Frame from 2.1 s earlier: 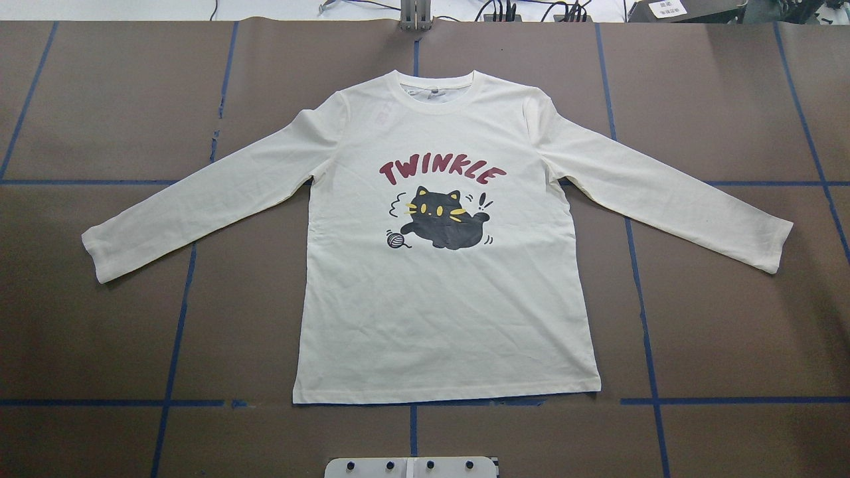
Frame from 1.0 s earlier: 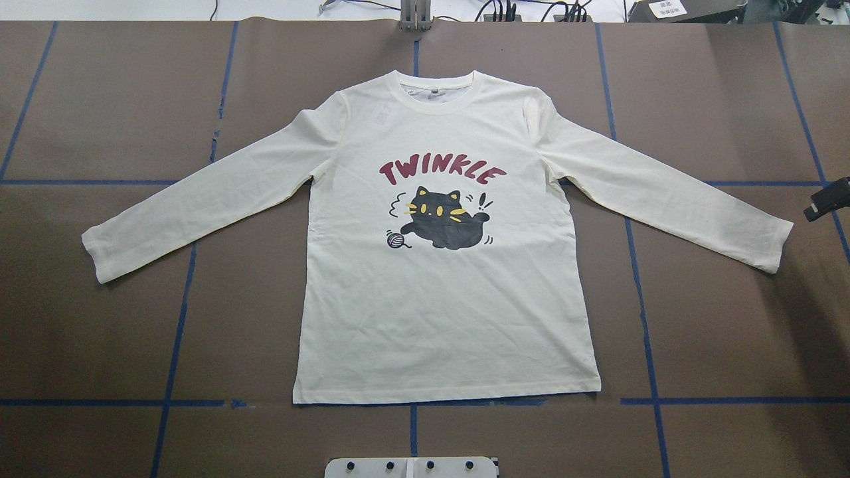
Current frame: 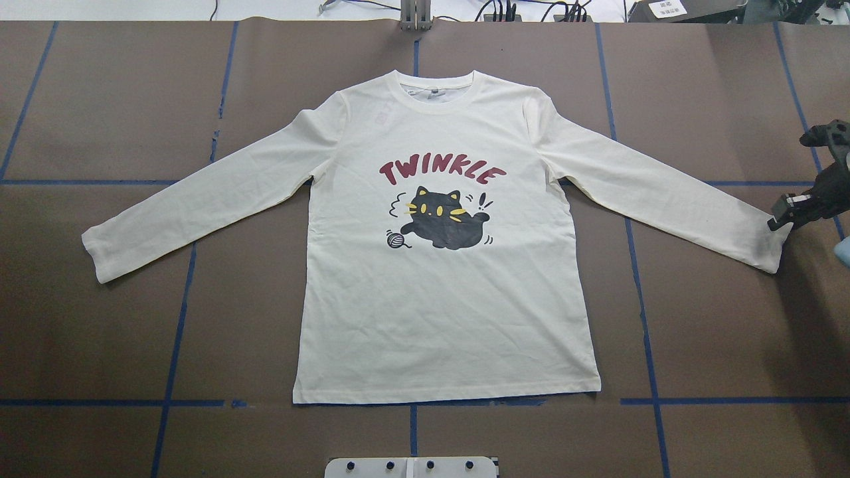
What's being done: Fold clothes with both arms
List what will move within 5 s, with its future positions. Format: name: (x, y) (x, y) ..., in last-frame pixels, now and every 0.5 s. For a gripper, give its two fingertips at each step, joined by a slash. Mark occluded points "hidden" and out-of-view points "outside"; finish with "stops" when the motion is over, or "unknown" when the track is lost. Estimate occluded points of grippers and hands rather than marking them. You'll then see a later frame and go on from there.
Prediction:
white long-sleeved shirt: (440, 235) (437, 234) (433, 234) (426, 237) (419, 239) stops
robot's left gripper: outside outside outside outside outside outside (39, 209)/(83, 212) (67, 226)/(107, 226) (75, 228)/(107, 228) (86, 236)/(107, 236) (128, 228)/(129, 228)
robot's right gripper: (771, 228)/(792, 227) (763, 211)/(764, 211) (655, 172)/(656, 173) (468, 172)/(469, 172) (324, 198)/(324, 198) (278, 193)/(291, 198) (351, 143)/(396, 167) (542, 131)/(586, 156) (589, 136)/(633, 158) (589, 134)/(633, 156) (596, 137)/(641, 159)

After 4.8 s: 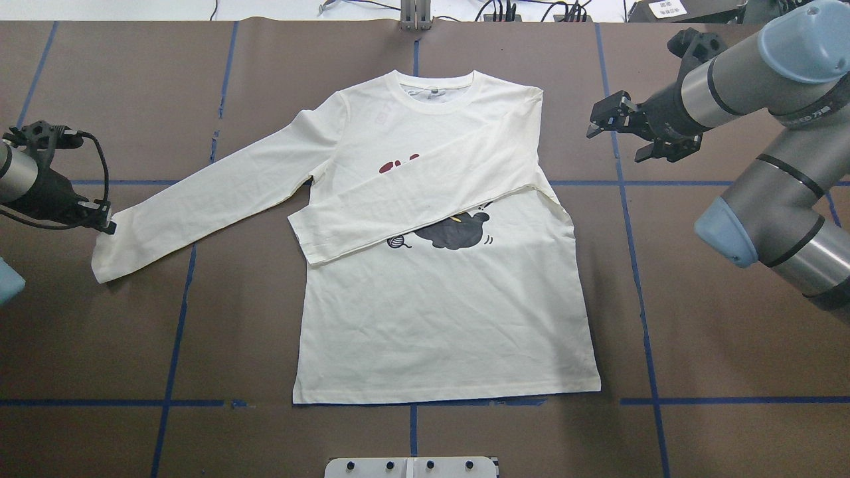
white long-sleeved shirt: (416, 240) (429, 242) (439, 244) stops
robot's left gripper: (112, 232)/(114, 232) (213, 192)/(215, 192) (443, 162)/(444, 162) (537, 175)/(541, 174) (495, 179)/(530, 168) (354, 191)/(396, 181) (323, 197)/(364, 188) (320, 198)/(362, 189) (319, 199)/(360, 190) (294, 241)/(336, 228) (273, 366)/(313, 353)
robot's right gripper: (590, 135)/(635, 157) (645, 135)/(690, 157) (745, 139)/(790, 156) (766, 148)/(813, 165) (701, 182)/(746, 199) (571, 280)/(613, 302) (552, 359)/(592, 383) (570, 371)/(606, 392) (592, 379)/(595, 381) (584, 379)/(585, 380) (580, 379)/(581, 380)

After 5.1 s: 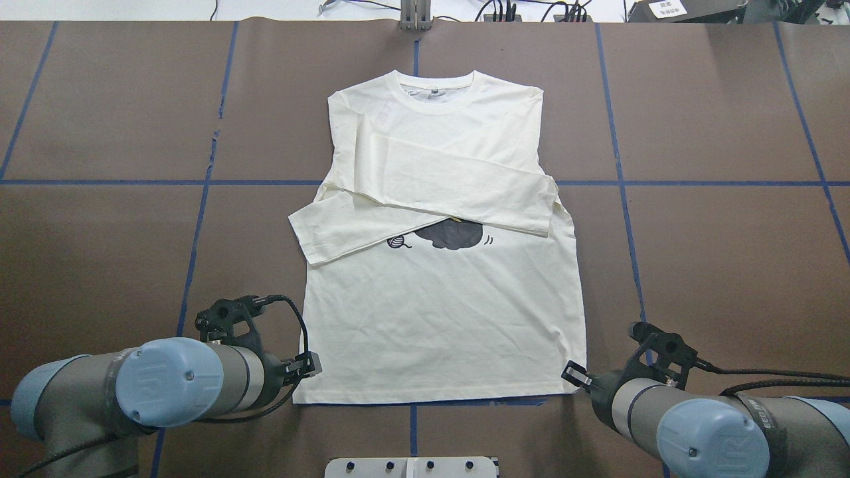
white long-sleeved shirt: (442, 246) (442, 246) (442, 246) (442, 246) (442, 246) (442, 246) (442, 270) (440, 281) (440, 253) (436, 219) (433, 196)
robot's left gripper: (271, 382)/(311, 368) (273, 404)/(314, 390) (277, 406)/(316, 393) (282, 405)/(315, 394) (291, 403)/(310, 396) (305, 396)/(306, 395) (286, 400)/(287, 400) (289, 405)/(290, 405) (315, 297)/(316, 297) (318, 180)/(319, 179) (300, 142)/(301, 142)
robot's right gripper: (580, 379)/(581, 380) (582, 379)/(583, 380) (583, 378)/(584, 379) (585, 378)/(586, 379) (585, 378)/(586, 379) (585, 378)/(586, 379) (591, 413)/(593, 414) (601, 402)/(603, 403) (558, 321)/(559, 321) (551, 204)/(552, 205) (547, 133)/(548, 134)

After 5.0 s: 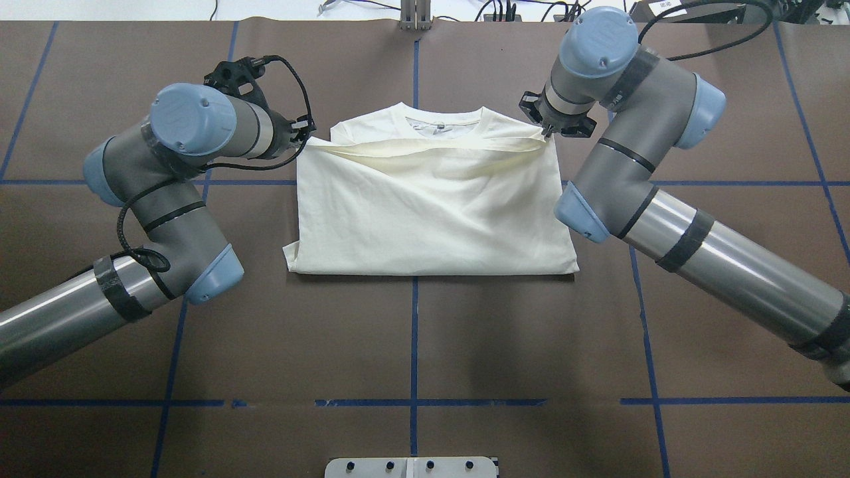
white long-sleeved shirt: (433, 197) (433, 194) (433, 193) (433, 193) (433, 193) (433, 193) (433, 193) (433, 193) (438, 201) (460, 242) (499, 323)
robot's left gripper: (300, 142)/(301, 142) (306, 137)/(307, 136) (303, 138)/(303, 138) (297, 140)/(306, 137) (298, 139)/(307, 135) (297, 140)/(306, 136) (298, 141)/(307, 137) (298, 141)/(307, 137) (297, 142)/(307, 138) (310, 137)/(320, 133) (341, 167)/(351, 161)
robot's right gripper: (548, 134)/(549, 135) (551, 128)/(552, 128) (559, 137)/(560, 138) (539, 128)/(560, 137) (524, 177)/(550, 192) (554, 224)/(580, 241) (560, 238)/(586, 255) (558, 248)/(580, 264) (564, 260)/(565, 261) (569, 357)/(571, 358) (554, 460)/(582, 476)

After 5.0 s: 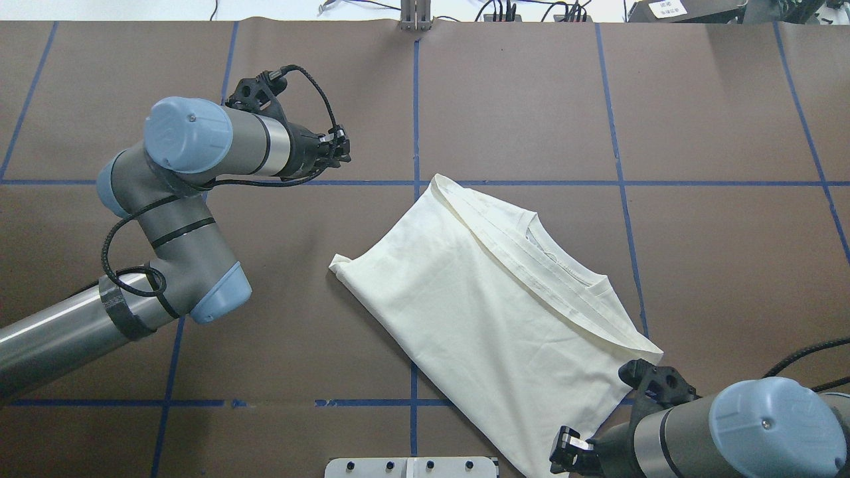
white long-sleeved shirt: (499, 323) (499, 323) (499, 323) (499, 323) (499, 323) (470, 291) (436, 255) (404, 220) stops
robot's left gripper: (340, 165)/(350, 159) (360, 258)/(373, 247) (352, 289)/(365, 279) (340, 290)/(353, 280) (338, 279)/(348, 272) (335, 261)/(336, 260) (312, 166)/(313, 165) (337, 88)/(339, 86) (323, 109)/(333, 101) (303, 128)/(313, 120) (302, 129)/(313, 121)
robot's right gripper: (555, 462)/(582, 477) (561, 332)/(609, 371) (569, 284)/(613, 323) (569, 282)/(613, 321) (571, 283)/(615, 322) (571, 283)/(615, 322) (570, 282)/(614, 321) (557, 270)/(599, 309) (485, 256)/(527, 290) (446, 286)/(497, 299) (443, 304)/(493, 301)

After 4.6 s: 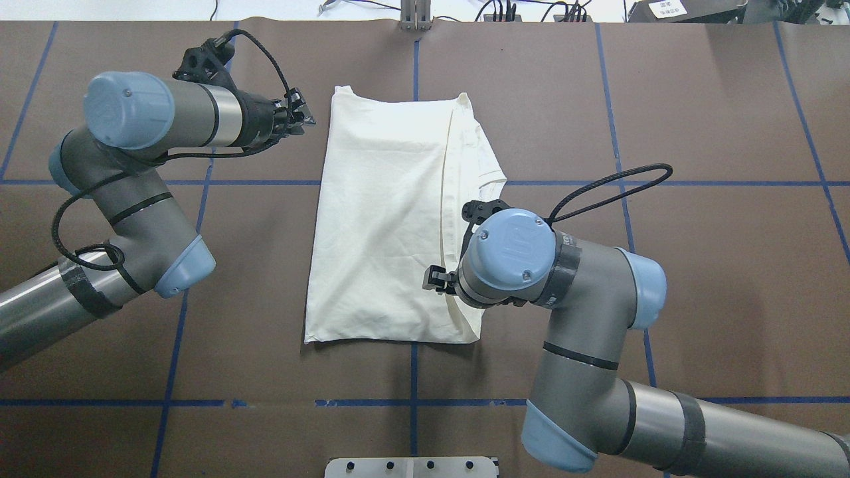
white long-sleeved shirt: (402, 220) (402, 220) (402, 220) (402, 220) (402, 220) (402, 220) (402, 220) (402, 220) (404, 221) (410, 226) (417, 230)
robot's right gripper: (444, 289)/(495, 299) (446, 306)/(496, 302) (499, 318)/(548, 308) (486, 317)/(538, 313) (446, 302)/(487, 324) (441, 310)/(469, 332) (447, 312)/(474, 335) (451, 313)/(475, 333) (461, 320)/(468, 327) (462, 321)/(464, 322) (483, 324)/(485, 325)

